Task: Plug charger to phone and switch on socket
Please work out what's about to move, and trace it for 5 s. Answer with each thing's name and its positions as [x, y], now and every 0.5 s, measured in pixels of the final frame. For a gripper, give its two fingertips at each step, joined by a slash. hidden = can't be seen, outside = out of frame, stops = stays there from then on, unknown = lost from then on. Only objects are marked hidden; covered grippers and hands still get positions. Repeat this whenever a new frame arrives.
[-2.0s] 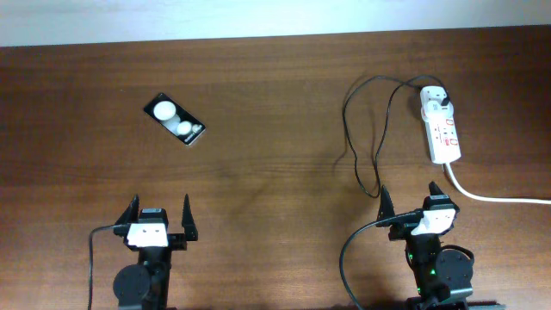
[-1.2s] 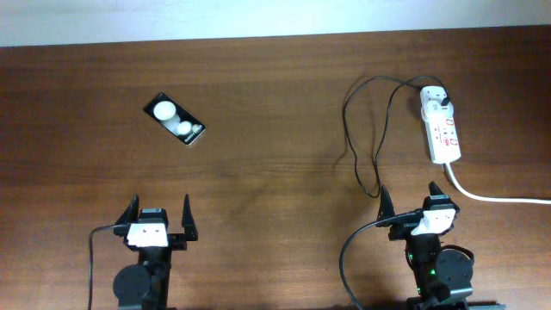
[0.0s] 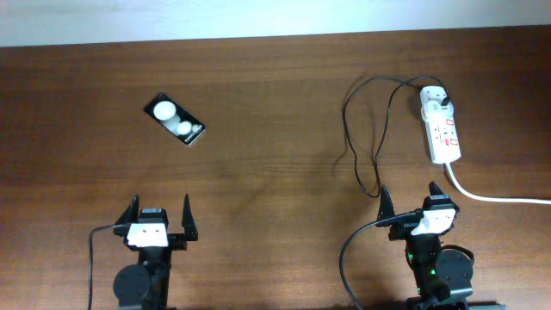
robot's left gripper: [138, 198]/[186, 197] [138, 198]/[186, 197] [138, 198]/[186, 197] [138, 198]/[186, 197] [138, 198]/[186, 197] [138, 198]/[186, 197] [140, 194]/[188, 195] [116, 172]/[172, 172] [128, 175]/[179, 174] [144, 177]/[191, 179] [157, 159]/[199, 150]
robot's right gripper: [384, 187]/[430, 184] [384, 187]/[430, 184] [384, 187]/[430, 184] [408, 175]/[457, 180] [395, 180]/[443, 180] [368, 192]/[410, 179] [367, 192]/[407, 178] [364, 196]/[402, 184] stops

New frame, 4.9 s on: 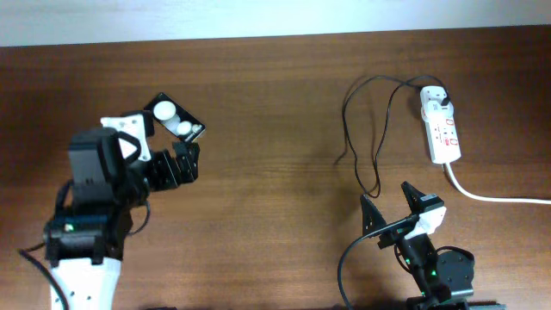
black smartphone: [174, 119] [174, 119] [174, 119] [174, 119] [174, 119] [176, 118] [180, 121] [182, 121] [182, 121] [184, 128] [201, 137]
robot's left gripper: [154, 159]/[196, 150] [136, 148]/[177, 126] [130, 125]/[167, 96] [152, 120]/[179, 91] [165, 133]/[189, 107] [167, 128]/[186, 111] [165, 137]/[192, 113] [166, 129]/[196, 106] [169, 134]/[199, 114] [174, 134]/[197, 120] [194, 144]/[229, 132]

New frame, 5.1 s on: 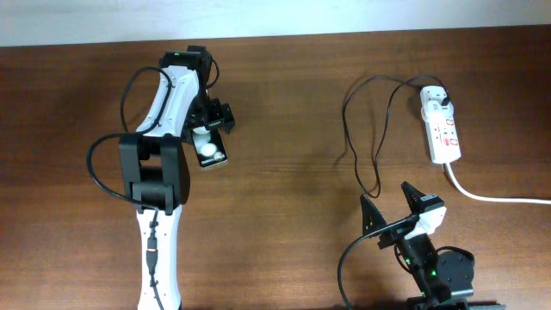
black smartphone: [205, 139] [205, 139] [207, 139] [205, 141] [202, 119] [197, 99] [190, 140] [229, 172] [235, 161] [237, 159] [238, 158]
robot's left gripper: [194, 143]/[229, 132] [192, 137]/[228, 130] [194, 142]/[227, 132] [196, 142]/[223, 135] [189, 118]/[217, 110] [185, 82]/[217, 72] [167, 159]/[204, 149] [220, 174]/[243, 159] [226, 170]/[239, 147] [231, 169]/[242, 145] [232, 167]/[241, 143]
robot's right gripper: [364, 196]/[402, 184] [364, 196]/[402, 184] [364, 196]/[402, 184] [364, 196]/[402, 184] [364, 196]/[402, 184] [364, 196]/[402, 184] [364, 196]/[402, 184] [364, 196]/[402, 184] [364, 195]/[403, 183] [348, 214]/[355, 207] [315, 192]/[338, 182]

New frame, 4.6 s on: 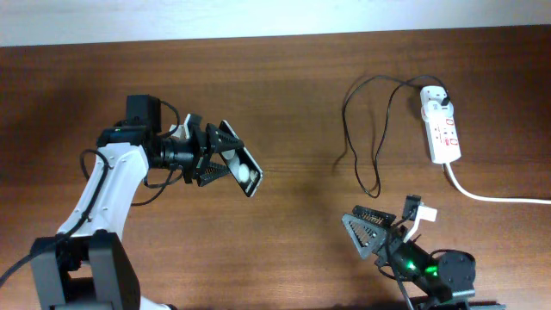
black smartphone: [237, 159] [238, 157] [239, 155] [240, 153] [240, 153] [239, 156] [239, 160] [248, 161] [261, 160] [275, 159] [251, 165]
robot's left gripper: [231, 169]/[242, 145] [232, 167]/[241, 141] [232, 163]/[240, 136] [232, 162]/[240, 135] [232, 162]/[239, 135] [231, 162]/[238, 134] [209, 150]/[215, 118] [186, 184]/[206, 153] [213, 183]/[228, 144] [184, 179]/[190, 146] [232, 164]/[235, 141]
robot's right gripper: [345, 216]/[355, 208] [292, 192]/[316, 178] [249, 169]/[271, 155] [231, 158]/[251, 148] [229, 158]/[239, 154] [237, 156]/[239, 155] [241, 157]/[242, 157] [239, 167]/[239, 167] [238, 168]/[239, 168] [278, 160]/[278, 160] [254, 165]/[254, 166]

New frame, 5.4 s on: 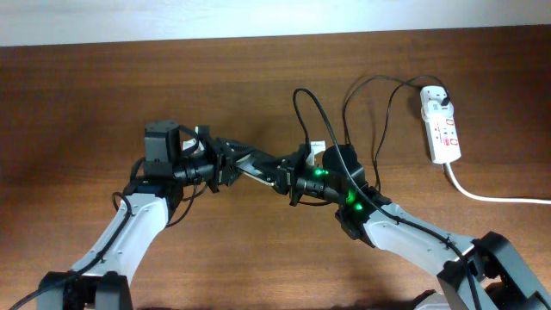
black smartphone: [251, 164] [251, 164] [227, 156] [221, 171] [223, 183] stops
black charger cable: [379, 127] [379, 127] [379, 127] [379, 127] [379, 127] [379, 127] [382, 132] [385, 140] [376, 150] [372, 153] [372, 153]
robot's left gripper: [252, 161]/[254, 149] [251, 154]/[251, 153] [220, 146]/[220, 145] [224, 168]/[224, 168] [224, 173]/[225, 173] stops
robot's right gripper: [254, 165]/[254, 166] [255, 163]/[255, 167] [259, 170]/[267, 187] [279, 197]/[307, 206] [315, 128]/[345, 141] [340, 79]/[365, 94] [352, 84]/[368, 97] [320, 120]/[320, 120] [280, 156]/[317, 151] [307, 104]/[342, 112] [320, 116]/[335, 121]

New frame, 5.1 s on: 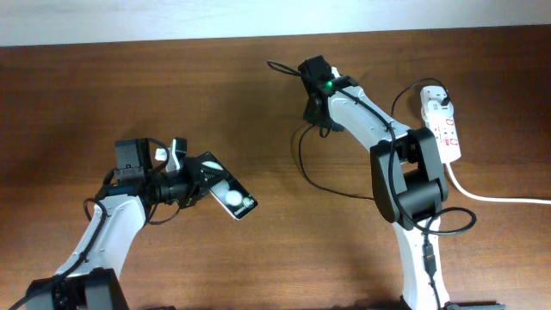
black smartphone: [224, 186] [225, 184] [232, 152] [234, 152] [235, 153] [236, 153] [235, 154] [237, 159] [235, 158] [230, 153] [236, 146]
black charger cable: [372, 153] [384, 158] [387, 175] [382, 180] [377, 186] [373, 191] [371, 191] [367, 192] [367, 193] [365, 191] [373, 190]
robot's left gripper: [224, 177]/[225, 176] [225, 176]/[225, 175] [235, 141]/[235, 140] [243, 142]/[243, 142] [243, 142]/[243, 141] [243, 142]/[242, 142] [241, 142]/[241, 141] [243, 149]/[243, 148] [243, 148]/[243, 147] [237, 143]/[237, 143] [242, 136]/[242, 135]
robot's right gripper: [322, 116]/[332, 119] [336, 128]/[336, 128] [345, 172]/[345, 172] [282, 219]/[282, 219] [281, 213]/[281, 213] [278, 210]/[278, 210] [272, 206]/[272, 206] [260, 198]/[268, 193] [253, 213]/[259, 209] [250, 201]/[250, 201] [247, 218]/[282, 194]

